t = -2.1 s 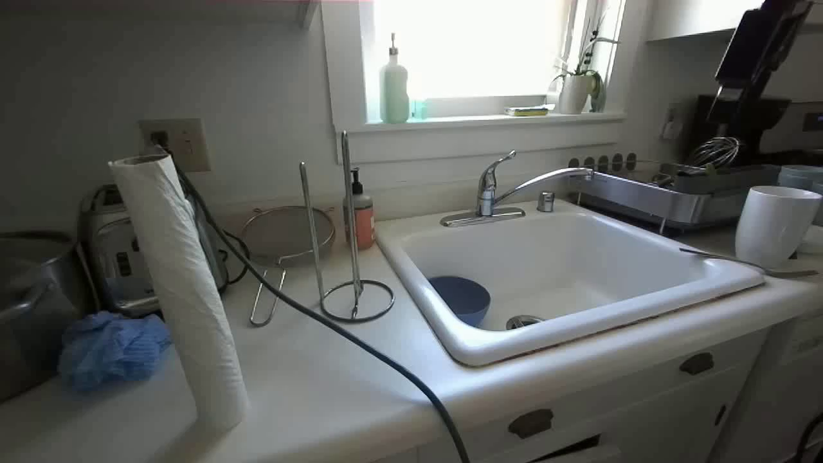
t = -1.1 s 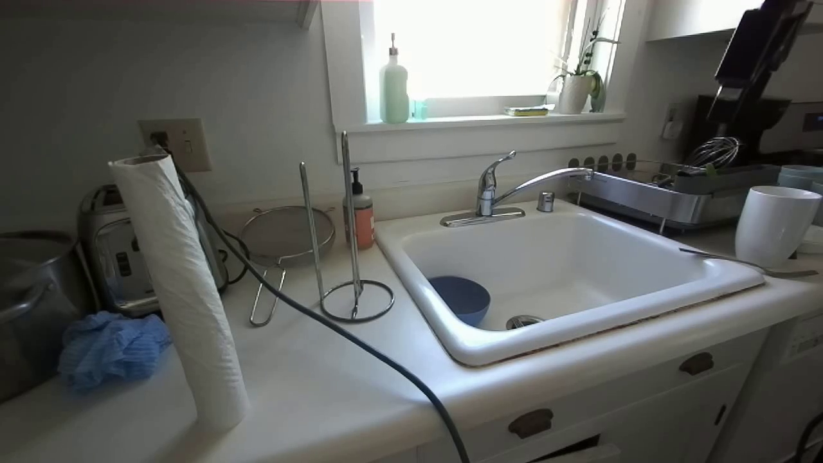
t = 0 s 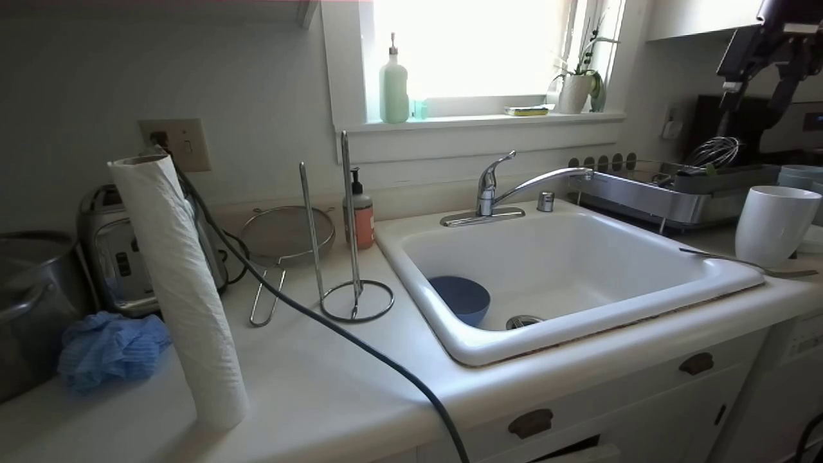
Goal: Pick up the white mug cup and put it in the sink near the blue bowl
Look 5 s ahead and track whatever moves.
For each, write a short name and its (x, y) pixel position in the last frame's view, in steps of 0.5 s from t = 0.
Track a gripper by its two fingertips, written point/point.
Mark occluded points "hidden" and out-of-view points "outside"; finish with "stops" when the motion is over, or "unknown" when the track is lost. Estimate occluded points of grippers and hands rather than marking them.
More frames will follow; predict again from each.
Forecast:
white mug: (775, 225) (775, 225) (775, 225) (775, 225) (775, 225) (775, 225) (775, 225) (778, 226) (785, 221) (793, 209) (774, 190)
gripper: (777, 108)/(731, 111) (779, 127)/(734, 130) (789, 144)/(745, 146) (784, 154)/(740, 157) (788, 173)/(743, 176) (790, 192)/(745, 195) (774, 204)/(750, 206) (768, 206)/(762, 206) (774, 199)/(769, 200) (792, 187)/(786, 188) (775, 164)/(771, 165)

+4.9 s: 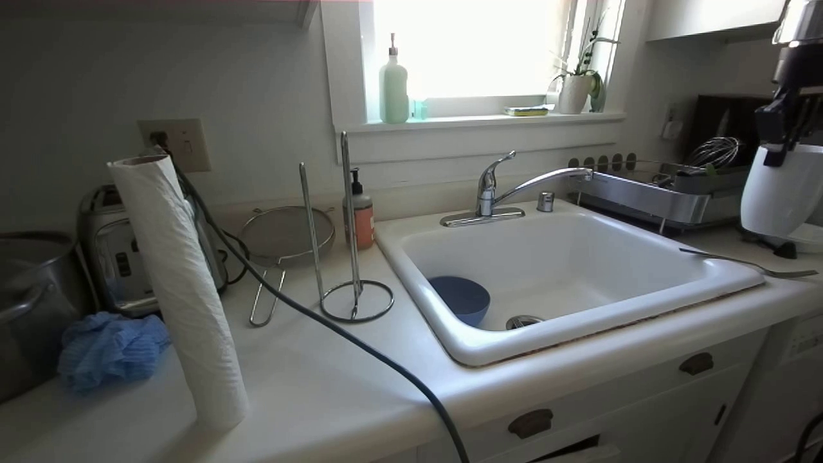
white mug: (783, 190) (717, 187) (652, 199) (645, 208) (637, 216) (591, 245) (567, 281) (547, 300) (534, 309) (528, 315) (523, 317)
gripper: (782, 166)/(777, 167) (721, 163)/(719, 164) (660, 180)/(660, 181) (657, 185)/(657, 187) (653, 194)/(653, 196) (603, 231)/(604, 233) (579, 274)/(581, 277) (561, 297)/(563, 300) (547, 309)/(548, 312) (542, 316)/(544, 320) (534, 320)/(536, 324)

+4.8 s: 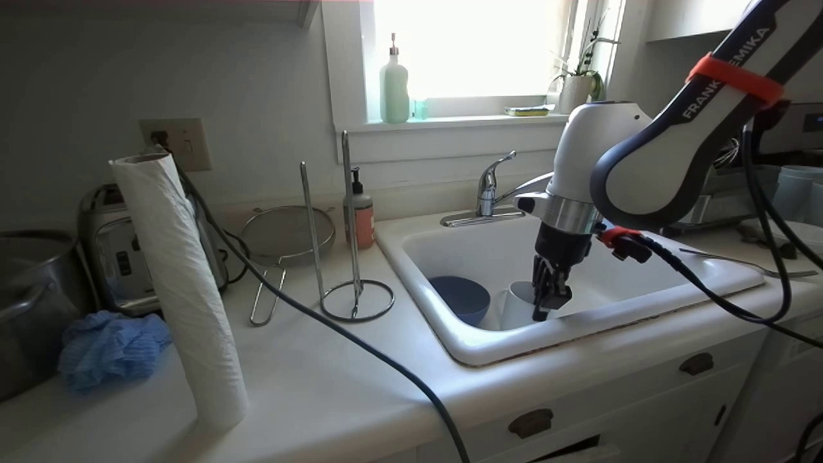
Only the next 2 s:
gripper: (537, 318)/(539, 321) (531, 323)/(532, 326) (525, 319)/(526, 323) (520, 308)/(524, 325) (530, 286)/(535, 308)

